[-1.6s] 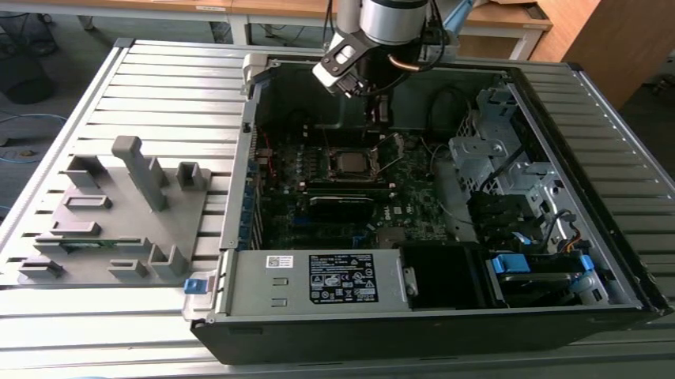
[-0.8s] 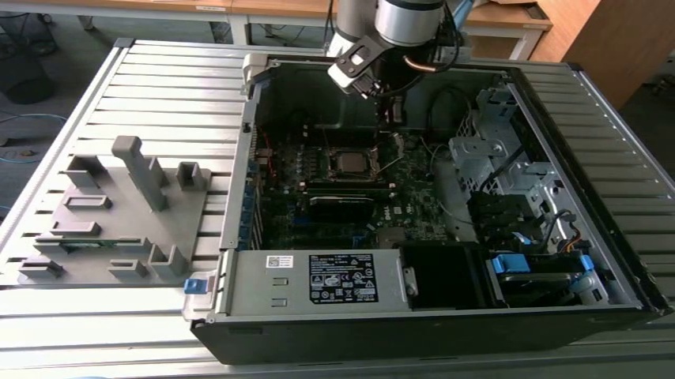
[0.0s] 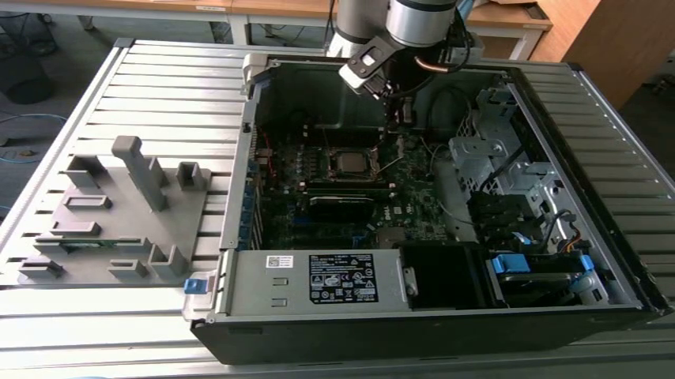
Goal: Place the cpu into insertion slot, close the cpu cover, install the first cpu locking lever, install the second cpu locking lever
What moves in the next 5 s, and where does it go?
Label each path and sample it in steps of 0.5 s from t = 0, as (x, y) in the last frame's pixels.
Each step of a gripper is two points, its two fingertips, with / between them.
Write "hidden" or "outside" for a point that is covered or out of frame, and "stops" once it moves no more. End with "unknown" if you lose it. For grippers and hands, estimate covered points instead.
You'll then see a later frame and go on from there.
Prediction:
gripper: (391, 139)/(391, 139) (391, 139)/(391, 138) (396, 139)/(396, 138) (403, 138)/(403, 138) (409, 138)/(409, 138) (414, 138)/(414, 138) (416, 141)/(415, 140) (415, 144)/(415, 143) (415, 144)/(415, 144) (412, 145)/(412, 144) (406, 145)/(406, 145)

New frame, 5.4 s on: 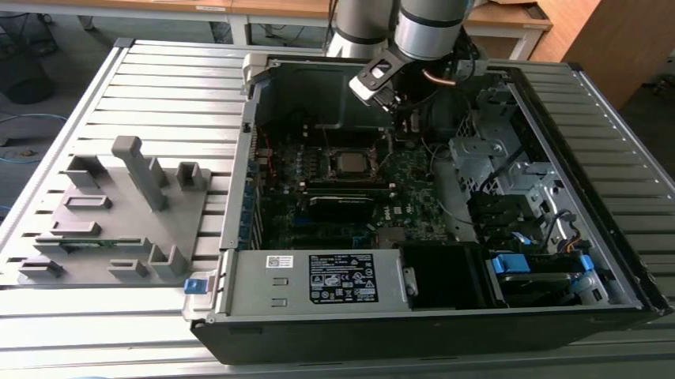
metal CPU socket cover: (381, 151) (377, 150) (374, 150) (361, 157) (352, 162) stops
gripper: (399, 146)/(399, 145) (392, 146)/(392, 146) (387, 147)/(387, 146) (383, 147)/(383, 147) (382, 148)/(382, 148) (381, 148)/(381, 148) (377, 149)/(377, 148) stops

